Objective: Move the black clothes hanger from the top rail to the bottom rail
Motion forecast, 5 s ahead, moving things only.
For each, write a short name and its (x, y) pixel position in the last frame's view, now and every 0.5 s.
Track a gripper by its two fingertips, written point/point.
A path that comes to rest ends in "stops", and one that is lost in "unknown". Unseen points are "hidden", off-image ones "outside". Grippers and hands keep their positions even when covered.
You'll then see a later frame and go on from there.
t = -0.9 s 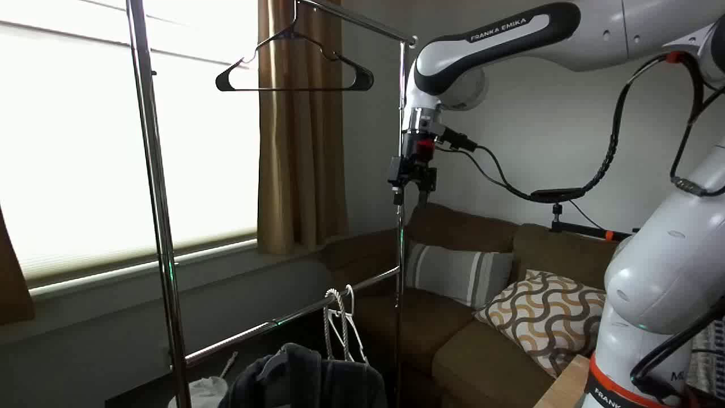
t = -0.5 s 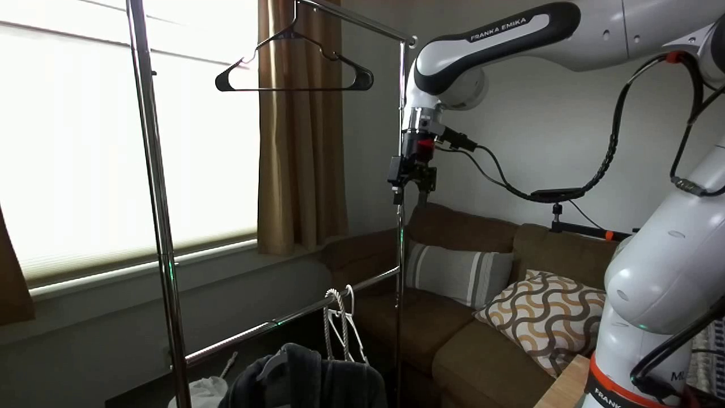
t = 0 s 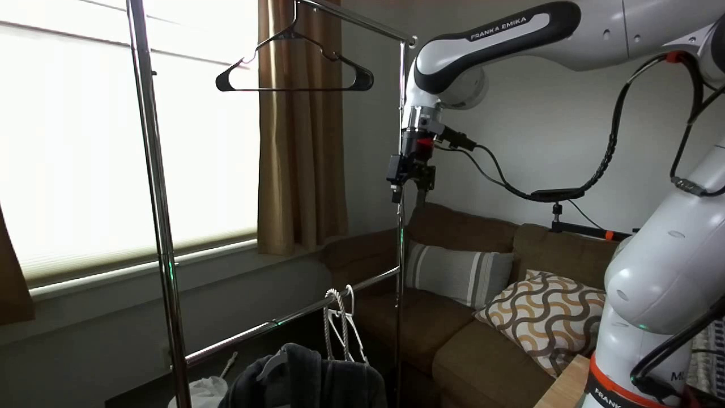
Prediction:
black clothes hanger: (294, 59) (294, 59) (294, 59) (294, 59) (294, 59) (294, 59) (294, 59) (296, 54) (299, 44) (306, 60) (321, 111)
gripper: (420, 207)/(398, 205) (422, 158)/(407, 151) (417, 144)/(402, 136) (392, 81)/(379, 73) (370, 62)/(361, 55) (349, 50)/(338, 44) (335, 69)/(325, 66) (334, 72)/(331, 71) (336, 61)/(335, 61) (346, 59)/(345, 59) (362, 114)/(362, 115)

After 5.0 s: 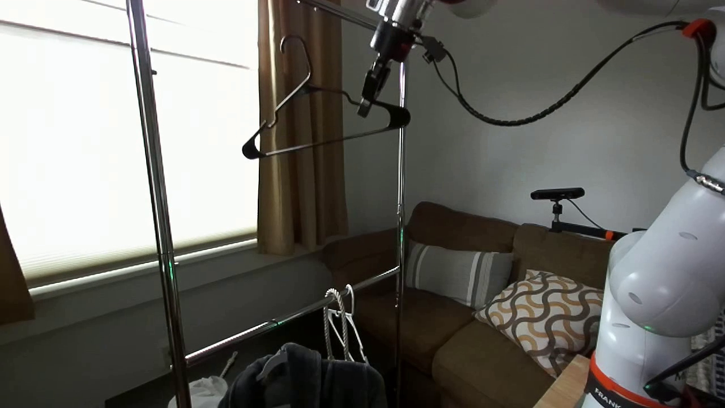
black clothes hanger: (321, 111) (348, 197) (407, 250) (452, 273) (464, 274) (476, 282) (475, 279) (453, 269) (432, 270) (404, 271) (390, 283)
gripper: (362, 114)/(362, 115) (388, 194)/(387, 195) (436, 238)/(435, 239) (485, 244)/(483, 244) (488, 243)/(487, 244) (504, 257)/(502, 257) (500, 252)/(499, 253) (475, 243)/(474, 244) (447, 253)/(446, 254) (416, 251)/(414, 252) (404, 266)/(402, 267)

